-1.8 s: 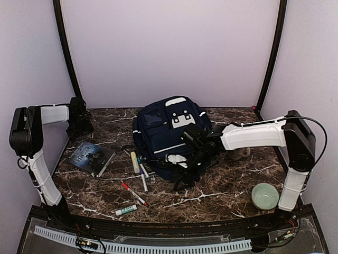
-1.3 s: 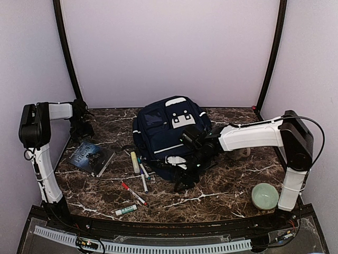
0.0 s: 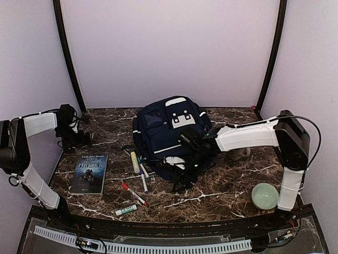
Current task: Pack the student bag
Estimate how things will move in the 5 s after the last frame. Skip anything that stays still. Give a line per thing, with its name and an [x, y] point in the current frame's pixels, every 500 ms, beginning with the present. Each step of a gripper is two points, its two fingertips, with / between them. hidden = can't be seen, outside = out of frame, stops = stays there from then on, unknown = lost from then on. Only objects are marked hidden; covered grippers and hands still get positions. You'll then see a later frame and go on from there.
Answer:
Wuthering Heights book: [90, 174] [91, 175] [104, 180] [110, 183] [113, 185] [115, 177] [123, 163] [131, 155] stops
red marker: [134, 194] [134, 194] [136, 195] [140, 198] stops
left gripper: [69, 152]/[90, 146] [72, 167]/[93, 159] [85, 170]/[105, 161] [90, 174]/[111, 165] [89, 180]/[110, 172] [90, 174]/[110, 166] [100, 160]/[119, 152] [110, 153]/[128, 145] [106, 155]/[126, 147] [106, 162]/[123, 153] [107, 164]/[123, 156]
right gripper: [174, 192]/[173, 182] [144, 163]/[152, 165] [130, 170]/[140, 170] [126, 176]/[134, 174] [122, 175]/[132, 174] [121, 162]/[131, 165] [129, 147]/[138, 151] [141, 141]/[148, 144] [147, 146]/[154, 148] [143, 152]/[152, 155] [140, 153]/[149, 156]

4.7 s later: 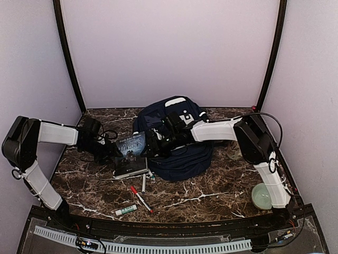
Wuthering Heights book: [130, 155] [130, 154] [130, 153] [135, 142] [171, 98] [213, 95] [229, 108] stops
left gripper: [106, 164]/[123, 156] [108, 164]/[123, 156] [109, 163]/[122, 156] [108, 151]/[119, 145] [114, 107]/[114, 108] [153, 122]/[155, 121] [174, 155]/[181, 149] [176, 162]/[183, 158] [178, 166]/[186, 162] [181, 167]/[186, 164] [181, 154]/[184, 152]
right gripper: [142, 154]/[151, 157] [139, 152]/[148, 155] [137, 151]/[144, 153] [142, 139]/[147, 142] [180, 99]/[182, 101] [224, 97]/[225, 99] [239, 109]/[240, 111] stops

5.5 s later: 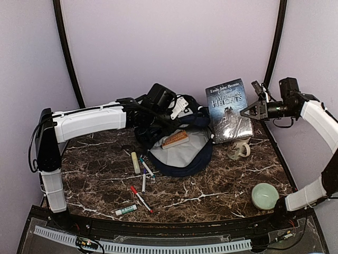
Wuthering Heights book: [229, 111] [214, 134] [194, 157] [181, 153] [175, 146] [173, 141] [172, 141] [172, 141] [171, 141] [170, 141] [167, 136]
navy backpack: [173, 134] [171, 128] [170, 126] [170, 128] stops
left gripper: [176, 127]/[179, 124] [173, 109]/[175, 107] [173, 107]/[175, 105] [172, 112]/[175, 110] [171, 113]/[174, 111] [170, 115]/[172, 112] [169, 116]/[172, 114] [168, 117]/[171, 115] stops
right gripper: [240, 113]/[241, 114] [226, 133]/[227, 134] [205, 153]/[207, 154] [190, 147]/[192, 148] [184, 140]/[186, 141] [183, 135]/[186, 137] [185, 134]/[189, 139] [186, 140]/[190, 145] [181, 149]/[187, 155] [173, 154]/[179, 159] [166, 150]/[174, 156]

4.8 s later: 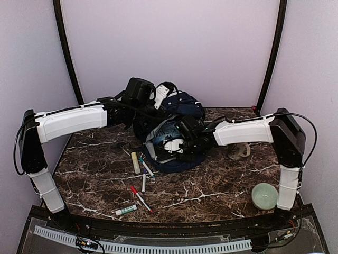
Wuthering Heights book: [168, 139] [163, 130] [163, 130] [162, 131] [161, 132] hidden hidden hidden hidden hidden hidden
purple marker: [144, 180] [144, 180] [144, 180] [144, 180] [144, 180] [144, 180] [144, 180] [143, 181] [137, 183] [133, 185] [131, 186]
teal marker: [147, 168] [147, 168] [147, 168] [147, 168] [147, 168] [147, 168] [147, 168] [147, 168] hidden hidden [133, 172]
left gripper: [166, 118]/[168, 116] [166, 120]/[168, 117] [164, 124]/[167, 122] [166, 133]/[169, 131] [173, 136]/[176, 134] [177, 146]/[183, 142] [150, 162]/[159, 156] [147, 173]/[158, 167] [142, 179]/[152, 173] [138, 178]/[147, 172] [136, 169]/[144, 162]
right gripper: [167, 155]/[175, 160] [163, 141]/[171, 146] [168, 142]/[176, 148] [193, 163]/[201, 168] [211, 162]/[221, 163] [213, 139]/[218, 142] [210, 140]/[215, 143] [210, 141]/[214, 144] stops

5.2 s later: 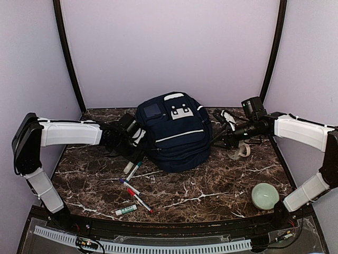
navy backpack: [173, 132] [173, 132] [173, 132] [173, 132] [173, 132] [173, 132] [173, 132] [165, 132] [161, 133] stops
teal marker: [133, 172] [132, 172] [122, 174] [114, 177] [109, 179] stops
yellow highlighter: [132, 163] [130, 163] [123, 161] [119, 161] stops
left gripper: [135, 164]/[143, 158] [134, 168]/[142, 162] [122, 168]/[130, 166] [121, 164]/[128, 161] [132, 149]/[137, 145] [140, 138]/[142, 135] [139, 135]/[141, 132] [132, 146]/[134, 143] [129, 154]/[131, 150] [133, 156]/[136, 150] [153, 165]/[159, 161]
right gripper: [210, 143]/[214, 146] [209, 145]/[213, 147] [209, 146]/[213, 149] [209, 142]/[213, 145] [209, 133]/[212, 136] [205, 133]/[209, 137] [200, 140]/[205, 143] [195, 133]/[199, 136] [194, 122]/[197, 127] [203, 124]/[206, 130] [209, 142]/[213, 145]

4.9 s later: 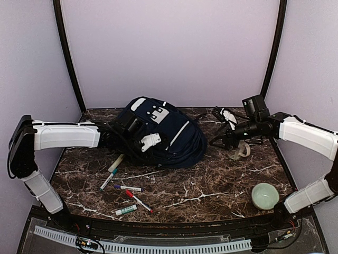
left gripper: [152, 164]/[158, 160] [157, 170]/[164, 167] [160, 168]/[166, 164] [167, 158]/[170, 155] [167, 149]/[170, 146] [166, 147]/[170, 144] [167, 145]/[170, 142] [167, 145]/[171, 142] [167, 153]/[172, 149] [165, 160]/[171, 155] [163, 167]/[170, 161]
right gripper: [209, 142]/[213, 146] [208, 141]/[212, 144] [205, 143]/[210, 146] [191, 147]/[199, 153] [181, 152]/[190, 158] [174, 151]/[183, 157] [172, 150]/[180, 156] [175, 149]/[183, 155] [184, 154]/[192, 158] [190, 157]/[198, 161] [196, 160]/[203, 164]

